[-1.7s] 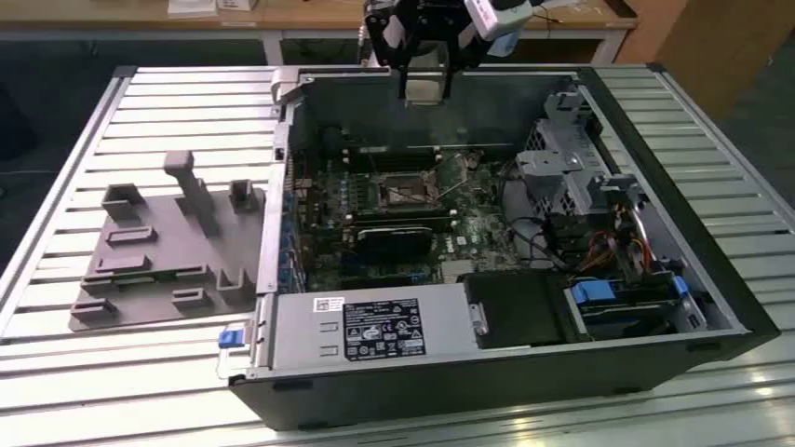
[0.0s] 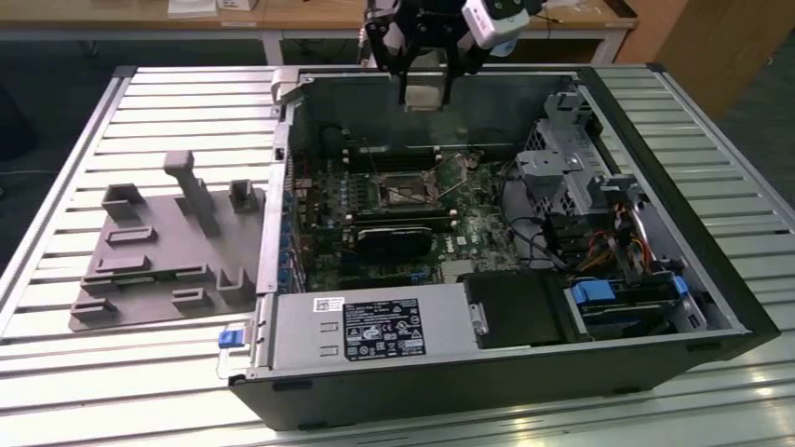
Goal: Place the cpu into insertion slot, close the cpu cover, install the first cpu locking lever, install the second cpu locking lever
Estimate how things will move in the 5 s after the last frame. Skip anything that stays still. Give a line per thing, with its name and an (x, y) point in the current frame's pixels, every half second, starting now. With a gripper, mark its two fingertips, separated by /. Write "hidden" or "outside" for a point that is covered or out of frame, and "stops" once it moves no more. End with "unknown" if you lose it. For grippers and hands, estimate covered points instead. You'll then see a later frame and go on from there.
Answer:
silver CPU chip: (422, 97) (422, 101) (423, 105) (423, 109) (424, 113) (423, 117) (422, 121) (421, 124) (421, 127) (420, 130) (418, 133)
gripper: (440, 112)/(405, 111) (440, 115)/(405, 113) (441, 121)/(406, 116) (441, 125)/(407, 119) (441, 130)/(409, 122) (441, 134)/(409, 125) (441, 138)/(410, 127) (440, 142)/(410, 129) (438, 145)/(409, 132) (436, 148)/(409, 134) (435, 151)/(409, 136)

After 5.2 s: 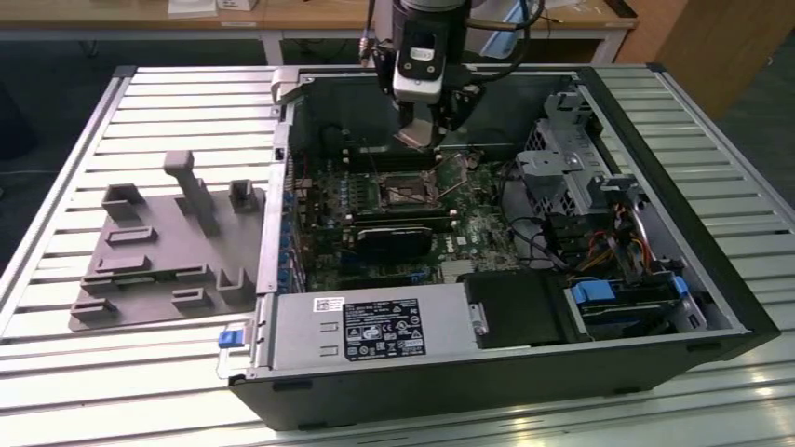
silver CPU chip: (417, 134) (417, 137) (417, 141) (416, 144) (416, 147) (416, 150) (416, 152) (416, 155) stops
gripper: (435, 152)/(408, 137) (433, 156)/(409, 139) (432, 159)/(410, 141) (432, 163)/(411, 144) (431, 166)/(412, 146) (430, 170)/(414, 149) (429, 173)/(416, 151) (427, 176)/(416, 154) (426, 179)/(417, 156) stops

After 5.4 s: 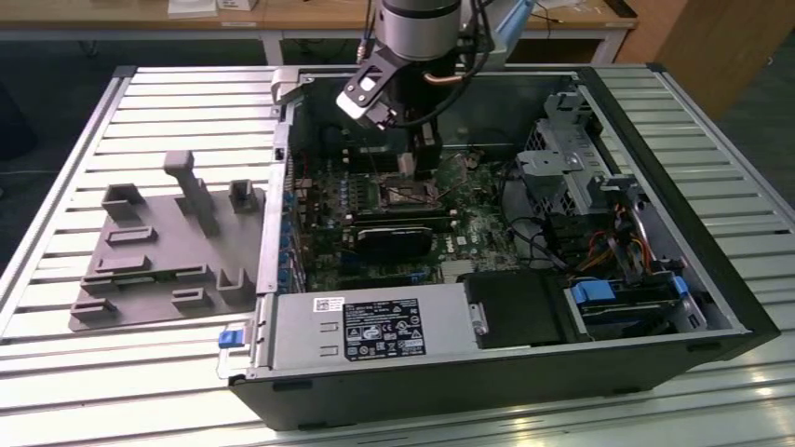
silver CPU chip: (415, 163) (415, 167) (414, 170) (414, 174) (414, 178) (414, 180) stops
gripper: (421, 186)/(417, 163) (420, 189)/(416, 167) (419, 193)/(416, 170) (419, 196)/(416, 173) (418, 198)/(416, 175) (417, 200)/(415, 178) (417, 202)/(414, 180) stops

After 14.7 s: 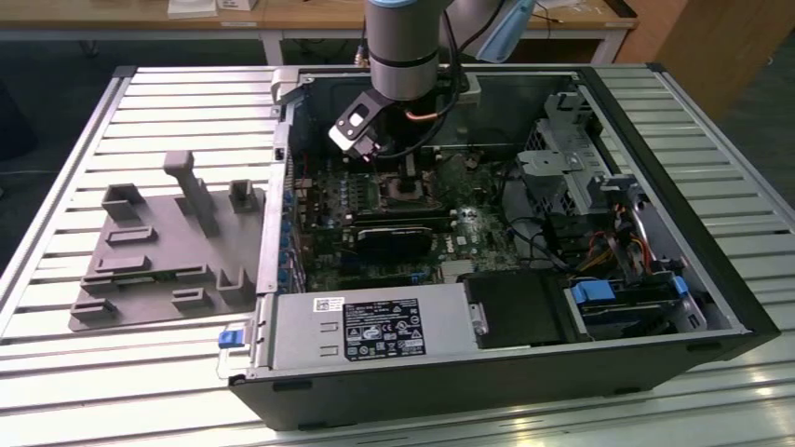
gripper: (407, 194)/(407, 194) (407, 195)/(407, 195) (407, 195)/(407, 195) (407, 195)/(407, 195) (407, 195)/(407, 195) (407, 193)/(407, 193) (407, 191)/(407, 191) (408, 187)/(408, 187) (408, 183)/(408, 182) (409, 179)/(409, 179) (409, 175)/(409, 175)

